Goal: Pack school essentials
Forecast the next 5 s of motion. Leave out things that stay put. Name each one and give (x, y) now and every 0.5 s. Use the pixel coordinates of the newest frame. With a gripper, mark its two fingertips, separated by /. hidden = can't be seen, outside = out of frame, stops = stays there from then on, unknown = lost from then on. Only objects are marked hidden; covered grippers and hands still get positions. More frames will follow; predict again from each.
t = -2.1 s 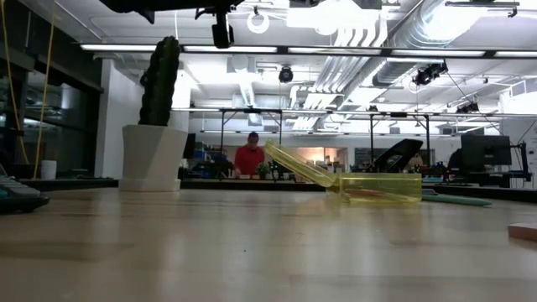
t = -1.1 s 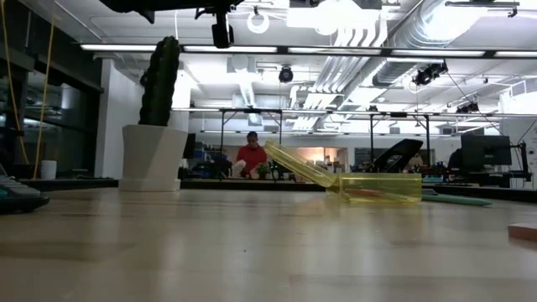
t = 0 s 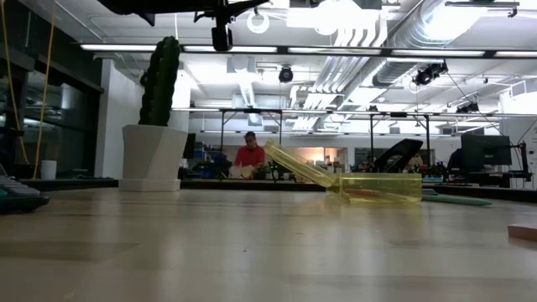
robot's right gripper: outside (297, 3)/(298, 6) (343, 54)/(344, 58) (362, 153)/(360, 156) (363, 191)/(360, 191) (359, 189)/(354, 191) (363, 144)/(357, 147) (332, 4)/(335, 20) outside (400, 106)/(409, 115) (449, 183)/(466, 189)

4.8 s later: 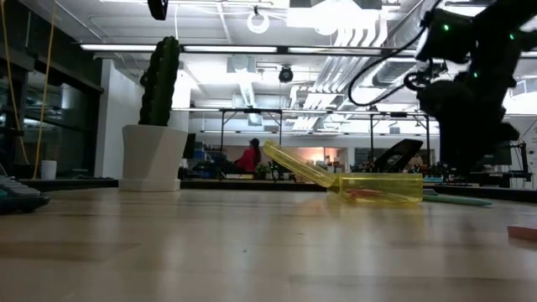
mint green pen: (453, 200) (453, 200) (453, 200) (466, 200) (457, 169) (389, 78) (329, 15) (313, 18) (309, 38) (349, 125) (367, 164)
robot's right gripper: (444, 164)/(459, 172) (449, 186)/(465, 191) (451, 203)/(466, 205) (464, 207)/(466, 207) (483, 187)/(484, 188) (373, 64)/(373, 64) outside outside (312, 58)/(312, 58) (361, 159)/(361, 159) (351, 170)/(351, 170)

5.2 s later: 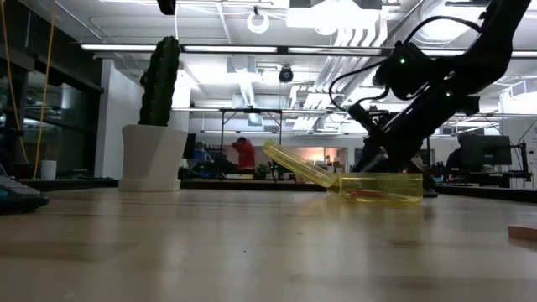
mint green pen: (368, 167) (362, 174) (366, 194) stops
robot's right gripper: (348, 179)/(348, 179) (345, 184)/(347, 187) (335, 164)/(347, 179) (341, 56)/(342, 75) outside outside outside outside/(339, 1) outside/(339, 6) outside/(339, 9) outside/(339, 10)

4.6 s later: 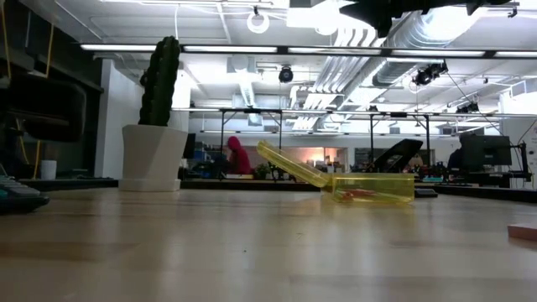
dark calculator: (17, 195) (13, 194) (9, 192) stops
yellow highlighter: hidden hidden hidden hidden hidden hidden hidden (302, 8) (316, 9) (331, 10) (345, 11)
robot's left gripper: outside outside outside outside outside outside outside (304, 2)/(304, 2) (302, 5)/(302, 4) (272, 5)/outside outside
robot's right gripper: outside/(339, 10) outside/(339, 10) outside/(339, 13) outside/(339, 12) outside/(339, 7) outside/(331, 3) outside/(298, 11) outside/(296, 8) outside/(297, 1) (325, 4)/(324, 4) (339, 2)/(339, 3)

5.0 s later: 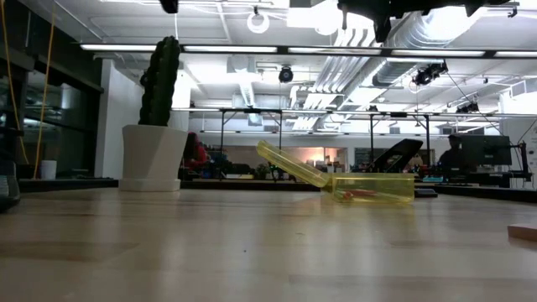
yellow highlighter: (345, 11) (341, 80) (341, 132) (345, 161) (346, 184) (342, 194) stops
robot's left gripper: outside outside outside outside outside outside outside outside outside outside (118, 28)/outside
robot's right gripper: (339, 2)/(339, 3) (335, 33)/(335, 34) (338, 161)/(339, 162) (339, 186)/(340, 187) (335, 182)/(344, 189) (342, 114)/(351, 127) outside/(342, 6) outside outside outside outside

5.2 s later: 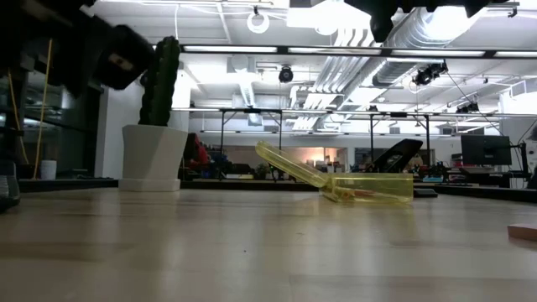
robot's left gripper: (73, 67)/(13, 37) (12, 185)/outside outside outside outside outside (23, 109)/outside outside outside outside outside
robot's right gripper: outside outside/(348, 13) outside/(349, 17) outside/(349, 17) outside/(349, 16) outside/(349, 16) outside/(349, 16) outside/(348, 13) outside outside (305, 3)/(308, 14)

